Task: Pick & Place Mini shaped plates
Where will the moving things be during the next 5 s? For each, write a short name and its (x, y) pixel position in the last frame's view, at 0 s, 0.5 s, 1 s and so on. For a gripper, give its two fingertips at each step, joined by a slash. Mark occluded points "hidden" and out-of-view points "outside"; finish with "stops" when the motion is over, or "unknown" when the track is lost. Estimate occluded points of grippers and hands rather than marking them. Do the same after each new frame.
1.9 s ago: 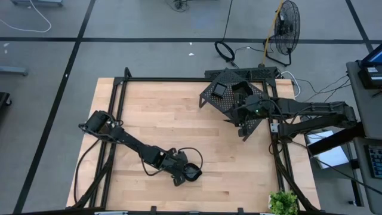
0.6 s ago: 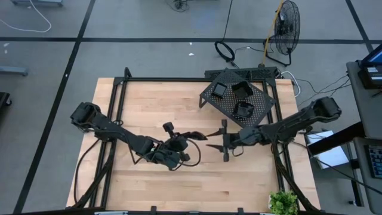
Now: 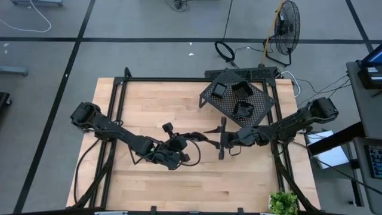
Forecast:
black mini plate: (198, 137) (214, 127) (230, 117) (242, 109) (243, 109) (243, 109) (244, 109) (244, 109) (242, 108) stops
robot's left gripper: (190, 132)/(191, 132) (195, 138)/(196, 140) (185, 139)/(190, 150) (179, 139)/(184, 150) (179, 139)/(185, 150) (177, 141)/(180, 152) (158, 129)/(157, 141) (151, 130)/(150, 140) stops
robot's right gripper: (203, 139)/(204, 133) (203, 134)/(203, 134) (219, 114)/(219, 114) (252, 100)/(252, 100) (249, 100)/(251, 96) (249, 105)/(250, 99) (252, 110)/(253, 104) (253, 117)/(253, 111) (241, 124)/(241, 118) (239, 126)/(239, 120) (239, 126)/(239, 120)

